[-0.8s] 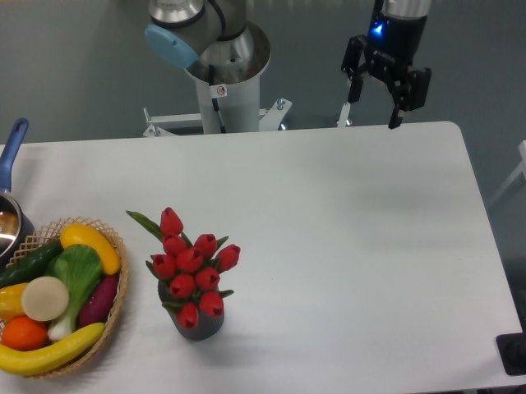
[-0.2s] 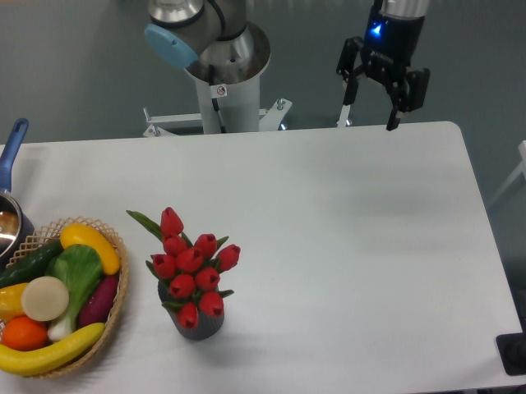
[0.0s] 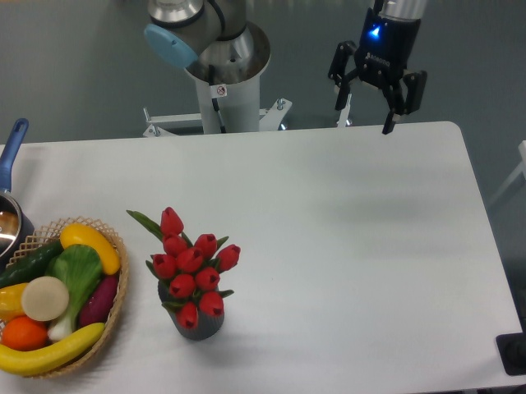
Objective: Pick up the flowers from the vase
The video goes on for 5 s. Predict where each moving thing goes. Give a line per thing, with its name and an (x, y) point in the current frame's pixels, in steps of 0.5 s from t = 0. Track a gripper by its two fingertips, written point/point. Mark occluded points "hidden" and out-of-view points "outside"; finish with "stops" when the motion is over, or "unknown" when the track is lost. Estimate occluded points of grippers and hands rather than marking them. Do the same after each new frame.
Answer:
red tulip bouquet: (189, 270) (189, 270) (189, 270) (189, 270) (189, 270) (190, 269) (190, 268) (191, 265) (190, 264) (185, 265) (178, 264)
gripper: (384, 131)/(340, 110) (369, 150)/(320, 130) (330, 196)/(284, 172) (278, 242)/(238, 210) (243, 255)/(208, 219) (238, 267)/(203, 228) (241, 282)/(207, 243) (227, 287)/(196, 247) (207, 292)/(179, 250) (193, 301)/(168, 258) (181, 297)/(163, 264)

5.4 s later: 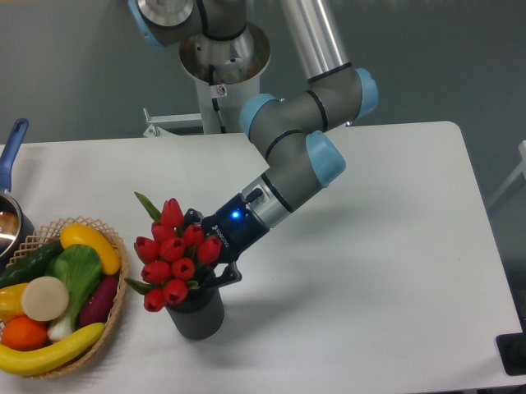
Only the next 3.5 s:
red tulip bouquet: (176, 259) (178, 255) (175, 236) (181, 212) (190, 188) (248, 164) (336, 163) (379, 174)
gripper: (177, 291)/(163, 268) (179, 286)/(166, 266) (177, 269)/(161, 249) (173, 248)/(154, 227) (189, 233)/(165, 211) (227, 209)/(199, 188) (353, 204)/(323, 190) (377, 214)/(349, 203)

